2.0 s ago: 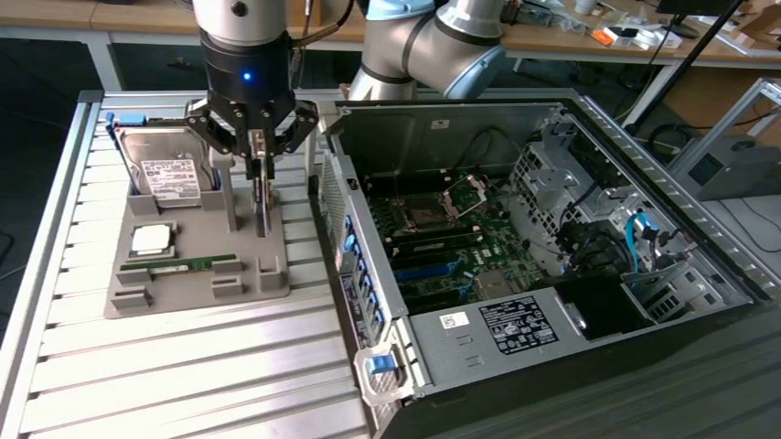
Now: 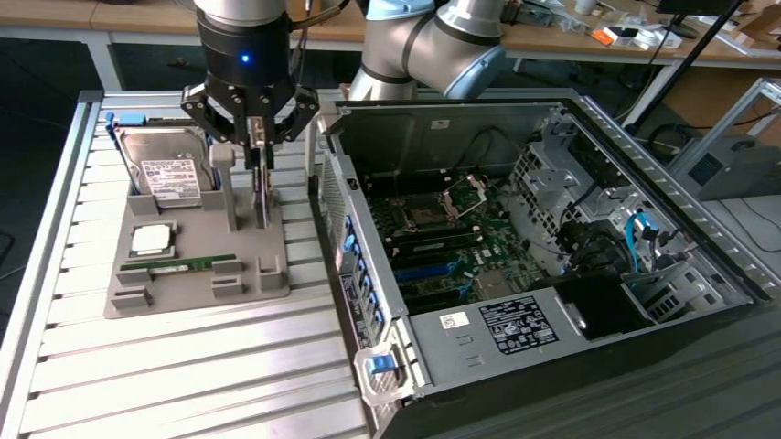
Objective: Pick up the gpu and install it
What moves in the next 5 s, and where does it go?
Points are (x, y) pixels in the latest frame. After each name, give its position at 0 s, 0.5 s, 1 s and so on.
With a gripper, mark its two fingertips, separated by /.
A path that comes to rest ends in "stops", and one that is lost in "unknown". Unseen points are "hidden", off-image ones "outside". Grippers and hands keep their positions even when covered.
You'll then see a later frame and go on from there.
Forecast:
graphics card: (260, 180) (260, 175) (260, 168) (259, 164) (259, 160) (259, 156) (257, 152) (257, 148) (257, 145) (257, 137) (256, 126)
gripper: (267, 161)/(251, 161) (267, 156)/(251, 157) (266, 149)/(250, 150) (266, 146)/(250, 146) (266, 142)/(250, 142) (266, 137)/(249, 138) (266, 135)/(249, 135) (265, 131)/(249, 131) (265, 128)/(248, 128) (265, 121)/(248, 121) (264, 100)/(246, 99)

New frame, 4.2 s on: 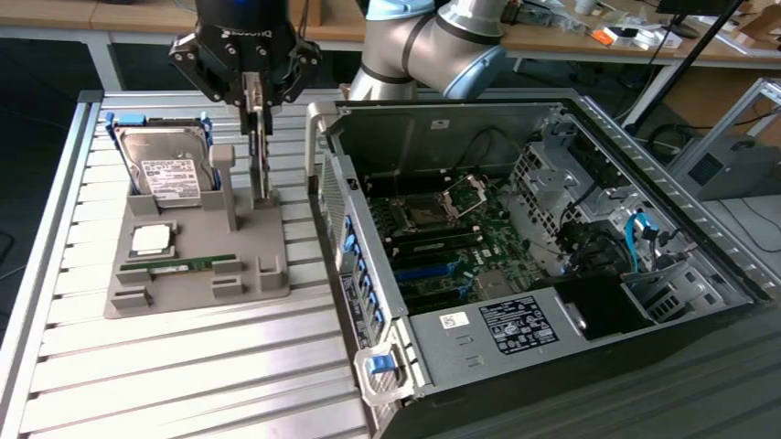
graphics card: (257, 144) (257, 133) (256, 121) (255, 110) (254, 101) (256, 102) (261, 102) (269, 103) (277, 104) (285, 104) (291, 104)
gripper: (265, 126)/(248, 126) (265, 114)/(247, 114) (263, 91)/(245, 90) (263, 87)/(245, 86) (263, 87)/(245, 86) (264, 88)/(246, 87) (270, 88)/(251, 88) (276, 89)/(258, 88) (285, 89)/(267, 89) (293, 89)/(275, 89) (299, 90)/(281, 89)

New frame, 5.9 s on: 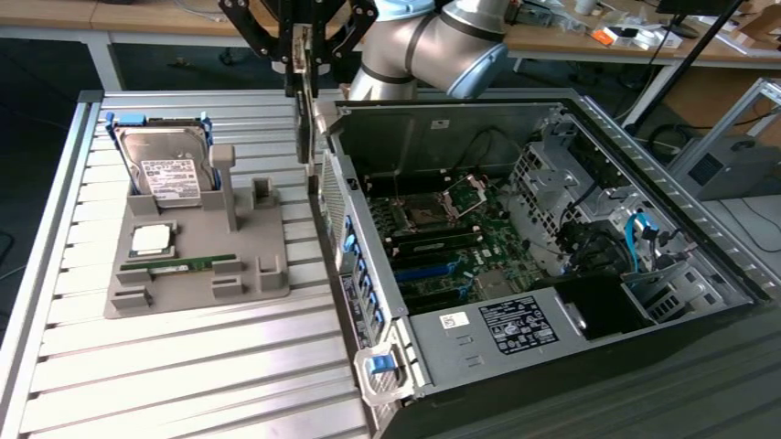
graphics card: (304, 104) (309, 104) (315, 104) (321, 104) (327, 104) (333, 104) (339, 104) (345, 105) (351, 106) (356, 107) (362, 108)
gripper: (311, 90)/(293, 89) (316, 90)/(299, 89) (322, 90)/(304, 90) (327, 90)/(310, 90) (333, 90)/(316, 90) (339, 90)/(322, 90) (344, 90)/(328, 90) (351, 90)/(334, 90) (358, 90)/(342, 90) (363, 90)/(347, 90) (368, 90)/(352, 90)

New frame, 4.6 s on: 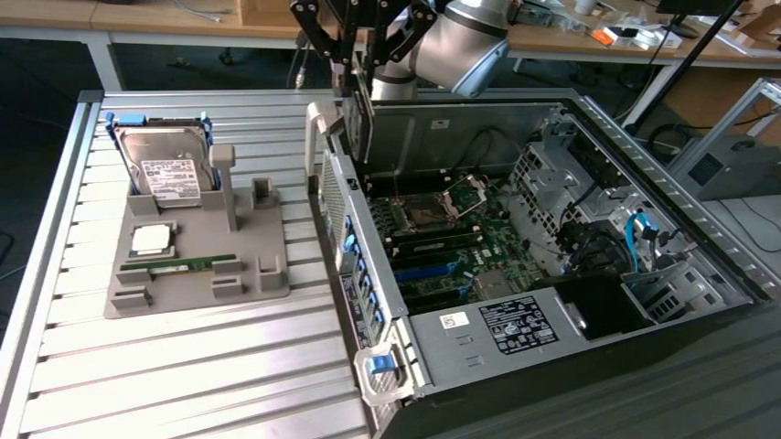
graphics card: (358, 107) (363, 108) (368, 110) (374, 112) (381, 113) (386, 114) (394, 115) (401, 116) (409, 117) (414, 117) (418, 118)
gripper: (364, 90)/(348, 90) (368, 90)/(352, 90) (373, 91)/(357, 90) (379, 93)/(363, 93) (386, 94)/(370, 94) (391, 95)/(376, 94) (399, 96)/(383, 95) (404, 96)/(389, 96) (412, 97)/(397, 97) (416, 97)/(401, 97) (421, 98)/(406, 98)

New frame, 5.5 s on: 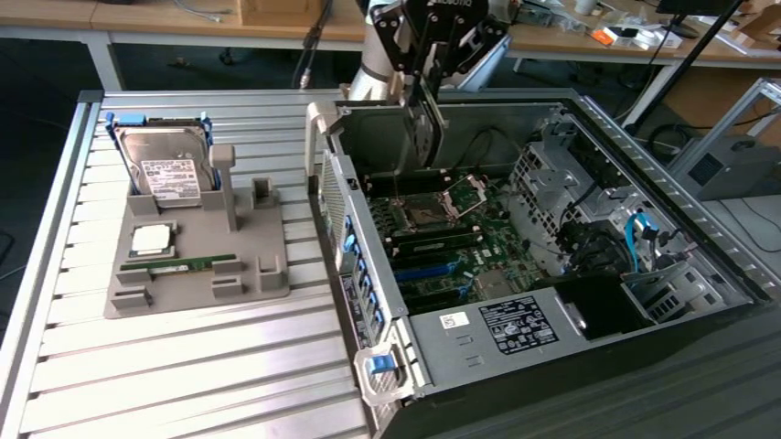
graphics card: (422, 118) (427, 119) (432, 123) (437, 127) (441, 131) (445, 135) (447, 138) (450, 141) (452, 143) (454, 147) (455, 151)
gripper: (426, 100)/(412, 100) (430, 102)/(416, 102) (435, 105)/(421, 105) (440, 109)/(425, 109) (444, 113)/(430, 112) (447, 115)/(433, 115) (449, 118)/(435, 118) (451, 120)/(437, 120) (454, 122)/(439, 122) (456, 125)/(442, 125) (458, 130)/(444, 130)

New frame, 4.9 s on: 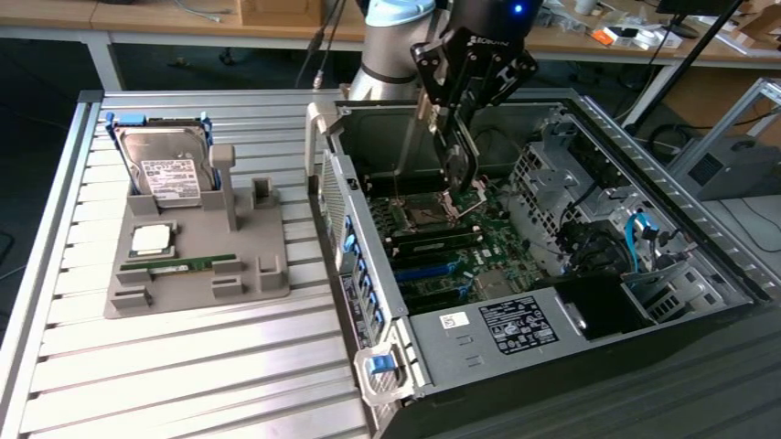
graphics card: (455, 150) (456, 154) (458, 158) (459, 162) (460, 165) (460, 167) (461, 169) (461, 171) stops
gripper: (458, 129)/(444, 129) (458, 132)/(445, 132) (460, 135)/(446, 135) (461, 139)/(447, 139) (462, 141)/(448, 141) (463, 143)/(449, 143) (463, 145)/(449, 145) (463, 147)/(450, 148) stops

